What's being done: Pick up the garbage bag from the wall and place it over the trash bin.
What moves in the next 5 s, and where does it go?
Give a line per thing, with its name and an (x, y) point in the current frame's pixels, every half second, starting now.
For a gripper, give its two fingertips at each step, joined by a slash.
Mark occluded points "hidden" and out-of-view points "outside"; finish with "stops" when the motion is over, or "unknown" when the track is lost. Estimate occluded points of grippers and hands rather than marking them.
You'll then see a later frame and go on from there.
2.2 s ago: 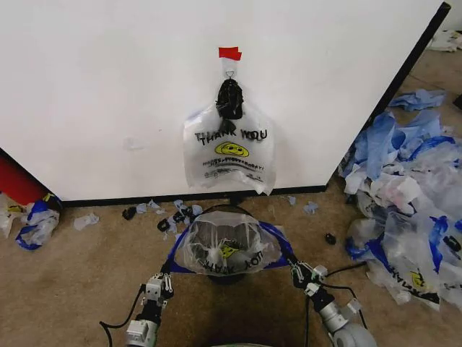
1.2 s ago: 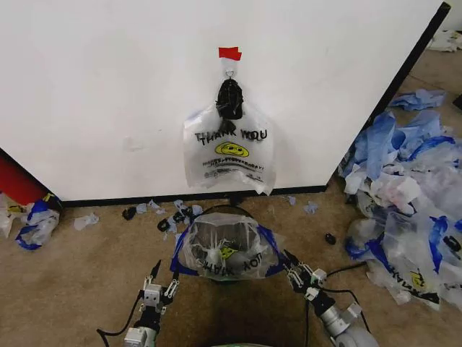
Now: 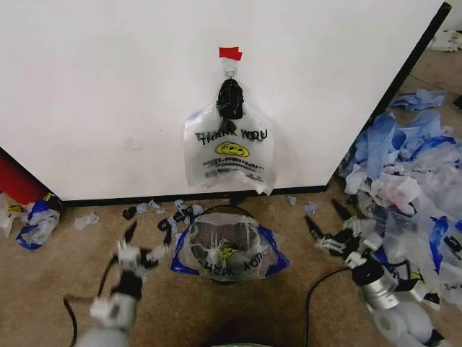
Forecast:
clear plastic bag with blue handles: (228, 248) (228, 248) (228, 248) (228, 248) (228, 248) (228, 248) (228, 248) (228, 249) (228, 249) (237, 250) (240, 225)
black mesh trash bin: (226, 244) (226, 244) (226, 244) (226, 244) (226, 244) (226, 244) (226, 244) (226, 244) (226, 244) (232, 244) (234, 223)
robot's left gripper: (138, 231)/(170, 234) (148, 172)/(178, 184) (175, 161)/(199, 177) (215, 172)/(236, 192) (223, 181)/(239, 202) (222, 181)/(235, 203) (217, 186)/(229, 208) (220, 194)/(228, 211) (229, 204)/(231, 209) (225, 210)/(225, 211) (217, 197)/(218, 197)
robot's right gripper: (328, 205)/(307, 222) (344, 177)/(318, 193) (370, 180)/(341, 192) (382, 194)/(352, 205) (378, 204)/(349, 214) (370, 212)/(341, 223) (364, 217)/(337, 227) (362, 221)/(335, 231) stops

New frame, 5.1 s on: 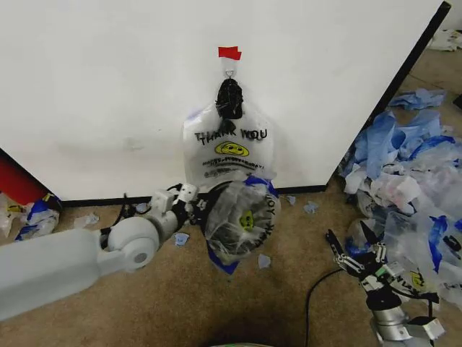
clear plastic bag with blue handles: (241, 220) (205, 233) (209, 241) (211, 253) (213, 264) (212, 268) stops
black mesh trash bin: (235, 219) (201, 231) (206, 239) (207, 250) (208, 260) (205, 265) stops
robot's left gripper: (212, 195)/(213, 196) (171, 210)/(172, 210) (173, 224)/(173, 224) (166, 225)/(166, 225) (170, 236)/(171, 236) (161, 252)/(175, 246) (139, 188)/(168, 191) (133, 184)/(161, 192) (127, 187)/(155, 195) (126, 192)/(154, 198) (126, 194)/(154, 200)
robot's right gripper: (361, 223)/(334, 232) (354, 219)/(328, 228) (358, 219)/(332, 228) (357, 218)/(331, 228) (356, 218)/(329, 228) (353, 218)/(327, 228) (313, 215)/(298, 209) (286, 231)/(262, 224) (264, 247)/(238, 242) (250, 244)/(223, 241) (247, 249)/(221, 246)

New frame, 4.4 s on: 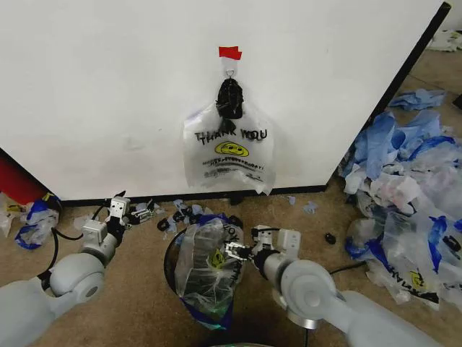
clear plastic bag with blue handles: (210, 268) (210, 268) (210, 268) (212, 266) (222, 259) (240, 235) (243, 225) (234, 223) (223, 222) (217, 225) (218, 228)
black mesh trash bin: (204, 265) (204, 265) (204, 265) (206, 263) (215, 257) (232, 242) (235, 240) (227, 238) (216, 236) (209, 239) (211, 241)
robot's left gripper: (126, 192)/(154, 198) (125, 194)/(153, 200) (127, 195)/(155, 201) (128, 196)/(156, 201) (129, 193)/(157, 199) (129, 177)/(159, 181) (186, 166)/(215, 173) (188, 184)/(214, 199) (191, 192)/(216, 205) (183, 184)/(209, 196) (191, 187)/(216, 191)
robot's right gripper: (255, 245)/(228, 241) (247, 247)/(221, 245) (243, 250)/(220, 248) (234, 251)/(227, 250) (243, 253)/(243, 253) (263, 222)/(263, 222) (264, 208)/(264, 208) (250, 208)/(250, 208) (239, 209)/(239, 209) (236, 213)/(235, 213) (238, 215)/(238, 215)

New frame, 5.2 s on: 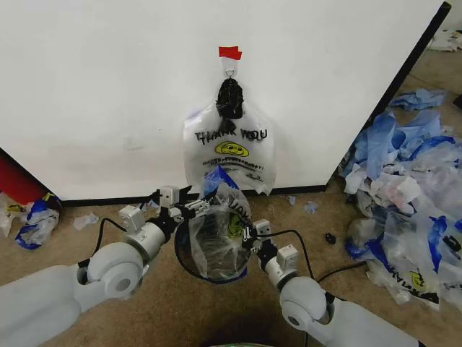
clear plastic bag with blue handles: (220, 228) (224, 226) (225, 227) (231, 224) (234, 227) (235, 226) (237, 227) (240, 224) (246, 215) (254, 196) (255, 184)
black mesh trash bin: (213, 241) (217, 239) (218, 240) (228, 238) (235, 238) (240, 236) (243, 233) (245, 227) (249, 217) (254, 196) (252, 182)
robot's left gripper: (192, 186)/(215, 190) (206, 188)/(220, 190) (212, 190)/(212, 190) (202, 183)/(202, 183) (194, 192)/(194, 192) (188, 194)/(188, 194) (186, 198)/(186, 198) (192, 202)/(193, 202) (171, 197)/(185, 199) (161, 209)/(186, 209) (178, 220)/(201, 220)
robot's right gripper: (240, 215)/(240, 215) (244, 212)/(244, 212) (245, 213)/(245, 213) (254, 211)/(253, 211) (263, 207)/(263, 207) (268, 204)/(268, 204) (273, 202)/(273, 202) (274, 201)/(273, 201) (276, 198)/(276, 198) (288, 185)/(288, 185) (283, 183)/(283, 183)

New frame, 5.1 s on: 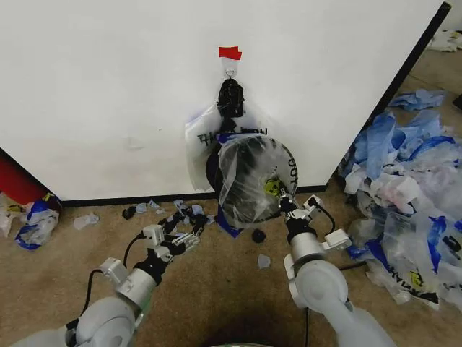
clear plastic bag with blue handles: (255, 181) (255, 177) (252, 180) (252, 181) (252, 181) (252, 182) (252, 184) (252, 185) (250, 186) stops
black mesh trash bin: (251, 179) (246, 174) (245, 177) (244, 178) (244, 178) (244, 179) (249, 181) (254, 184) (255, 184) stops
robot's left gripper: (181, 216)/(204, 217) (200, 220)/(222, 225) (205, 217)/(226, 223) (210, 221)/(230, 227) (217, 221)/(227, 224) (222, 224)/(222, 224) (210, 216)/(210, 216) (200, 209)/(200, 209) (204, 219)/(204, 219) (200, 216)/(200, 216) (185, 220)/(193, 220)
robot's right gripper: (282, 183)/(282, 182) (277, 181)/(277, 181) (275, 185)/(275, 185) (275, 185)/(274, 185) (276, 184)/(276, 184) (275, 185)/(275, 185) (283, 186)/(282, 186) (286, 190)/(286, 190) (288, 191)/(288, 191) (284, 195)/(284, 194) (286, 191)/(286, 191)

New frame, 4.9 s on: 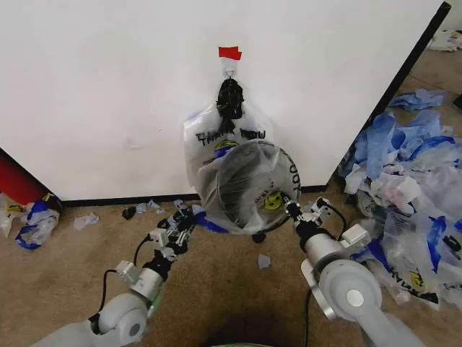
clear plastic bag with blue handles: (247, 188) (249, 188) (245, 202) (237, 209) (229, 207) (224, 207) (223, 208) (222, 209) (221, 211) (220, 213) (219, 215)
black mesh trash bin: (258, 186) (258, 186) (249, 201) (238, 208) (230, 205) (225, 203) (224, 204) (222, 206) (222, 208) (221, 210) (220, 213)
robot's left gripper: (191, 217)/(196, 217) (171, 217)/(189, 217) (165, 206)/(192, 209) (204, 211)/(226, 214) (215, 208)/(221, 208) (220, 209)/(220, 209) (223, 201)/(223, 201) (240, 206)/(240, 206) (231, 197)/(231, 197) (236, 195)/(236, 195) (238, 186)/(238, 186)
robot's right gripper: (284, 193)/(284, 193) (287, 191)/(287, 191) (285, 197)/(285, 197) (267, 204)/(267, 204) (257, 196)/(257, 196) (258, 193)/(258, 193) (255, 196)/(255, 196) (257, 194)/(257, 194) (256, 198)/(256, 198) (255, 200)/(255, 200) (254, 202)/(253, 202)

